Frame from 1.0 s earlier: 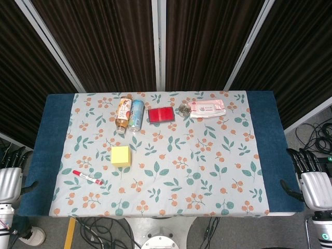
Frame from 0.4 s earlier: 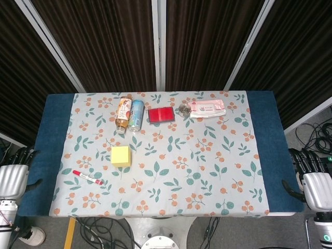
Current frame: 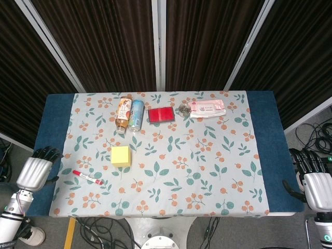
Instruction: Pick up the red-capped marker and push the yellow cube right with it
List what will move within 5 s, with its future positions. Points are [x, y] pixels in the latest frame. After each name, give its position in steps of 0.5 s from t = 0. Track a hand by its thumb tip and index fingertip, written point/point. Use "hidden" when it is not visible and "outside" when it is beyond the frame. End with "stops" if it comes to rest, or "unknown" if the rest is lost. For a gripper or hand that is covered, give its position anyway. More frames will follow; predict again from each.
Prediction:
red-capped marker: [88, 177] [88, 177] [88, 177] [87, 177] [86, 176] [82, 169] [86, 159] [103, 157] [122, 158] [116, 161] [131, 161]
yellow cube: [121, 156] [121, 156] [121, 156] [121, 156] [121, 156] [121, 156] [121, 156] [128, 157] [146, 161] [145, 161] [155, 160]
left robot hand: [58, 177]/[63, 156] [75, 180]/[82, 167] [82, 179]/[90, 168] [83, 179]/[90, 171] [82, 178]/[88, 170] [79, 171]/[82, 163] [83, 162]/[85, 154] [101, 159]/[104, 152] [117, 161]/[122, 153] [113, 164]/[117, 156] [127, 163]/[132, 155]
right robot hand: [283, 181]/[289, 149] [283, 181]/[289, 149] [284, 181]/[290, 149] [284, 180]/[290, 149] [284, 180]/[291, 149] [284, 180]/[291, 149] [286, 180]/[293, 150] stops

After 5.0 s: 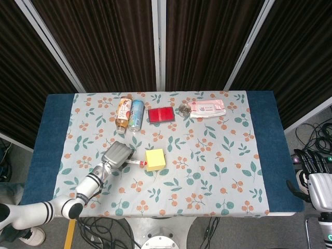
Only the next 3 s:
red-capped marker: [131, 161] [142, 157] [154, 150] [146, 148] [118, 148] [117, 152] [117, 151]
yellow cube: [155, 160] [167, 155] [177, 151] [171, 152] stops
left robot hand: [127, 163]/[132, 155] [139, 159]/[144, 151] [150, 153]/[155, 145] [144, 151]/[148, 143] [115, 151]/[119, 142] [105, 157]/[111, 142] [85, 153]/[88, 128]

